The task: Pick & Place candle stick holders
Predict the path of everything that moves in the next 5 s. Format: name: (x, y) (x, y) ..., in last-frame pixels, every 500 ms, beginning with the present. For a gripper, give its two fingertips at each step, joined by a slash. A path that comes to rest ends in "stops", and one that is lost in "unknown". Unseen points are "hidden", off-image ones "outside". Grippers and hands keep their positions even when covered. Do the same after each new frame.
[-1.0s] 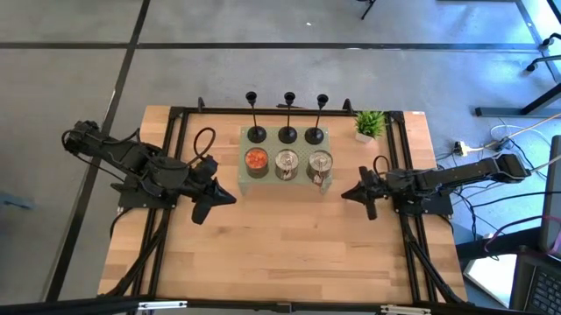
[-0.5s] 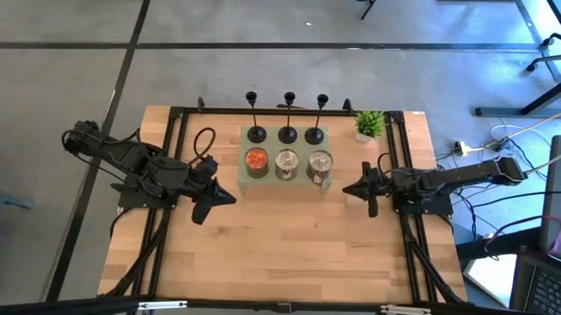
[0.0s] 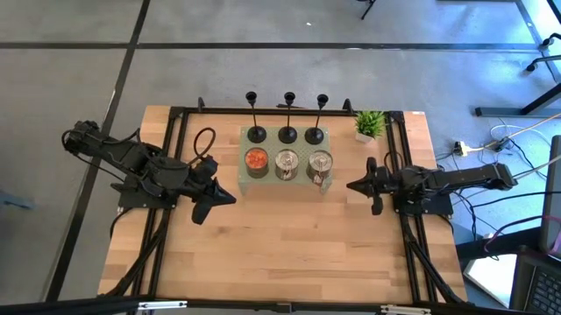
robot's left gripper: (236, 201)/(236, 201) (236, 201)/(236, 201) (238, 194)/(238, 194) (226, 175)/(226, 175) (220, 197)/(220, 197) (224, 207)/(224, 207) (227, 179)/(227, 179) (220, 167)/(220, 167) (212, 163)/(212, 163) (217, 166)/(217, 166) (223, 170)/(223, 170)

